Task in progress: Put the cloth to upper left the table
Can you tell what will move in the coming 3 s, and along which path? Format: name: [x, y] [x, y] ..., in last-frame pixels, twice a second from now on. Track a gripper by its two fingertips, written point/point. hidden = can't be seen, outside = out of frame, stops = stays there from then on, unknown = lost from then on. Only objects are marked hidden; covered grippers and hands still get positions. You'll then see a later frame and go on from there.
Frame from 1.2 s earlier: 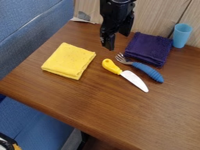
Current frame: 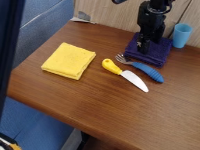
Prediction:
purple folded cloth: [149, 49] [137, 46] [126, 43] [104, 38] [77, 32] [77, 33] [78, 33]
black robot gripper: [143, 53]/[156, 43] [132, 51]/[144, 41] [121, 48]/[133, 39] [100, 43]/[110, 34] [73, 37]/[82, 28] [74, 37]/[83, 28] [75, 29]/[84, 19]

